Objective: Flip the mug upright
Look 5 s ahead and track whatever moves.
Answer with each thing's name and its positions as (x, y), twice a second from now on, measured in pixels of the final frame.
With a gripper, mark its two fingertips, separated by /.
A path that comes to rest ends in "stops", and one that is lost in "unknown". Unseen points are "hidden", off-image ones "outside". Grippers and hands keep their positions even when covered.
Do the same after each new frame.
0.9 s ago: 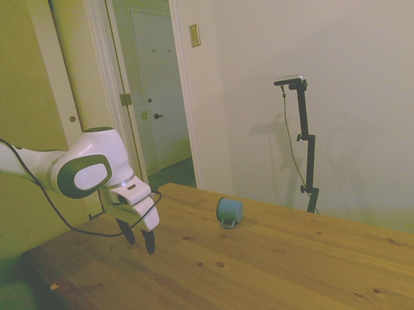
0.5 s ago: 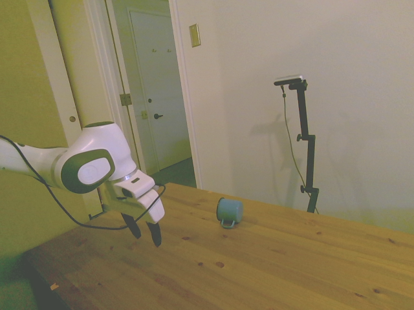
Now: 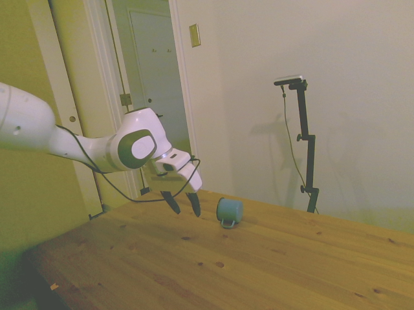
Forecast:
blue enamel mug: (230, 212) (230, 212) (230, 212) (230, 212) (230, 212) (232, 212) (233, 212) (235, 213) (237, 214) (236, 209) (224, 191)
gripper: (200, 213)/(181, 210) (214, 191)/(198, 194) (224, 191)/(211, 198) (221, 192)/(211, 201) (224, 190)/(217, 202) (233, 190)/(227, 203) (239, 193)/(233, 206) (242, 195)/(237, 208) (241, 200)/(238, 207) (240, 203)/(239, 204) (228, 183)/(228, 183)

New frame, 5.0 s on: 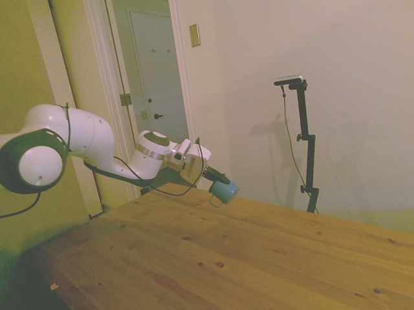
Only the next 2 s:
blue enamel mug: (224, 191) (213, 199) (206, 203) (206, 214) (206, 216)
gripper: (228, 183)/(228, 183) (219, 196)/(219, 196) (214, 202)/(214, 202) (214, 213)/(214, 213) (216, 214)/(216, 214)

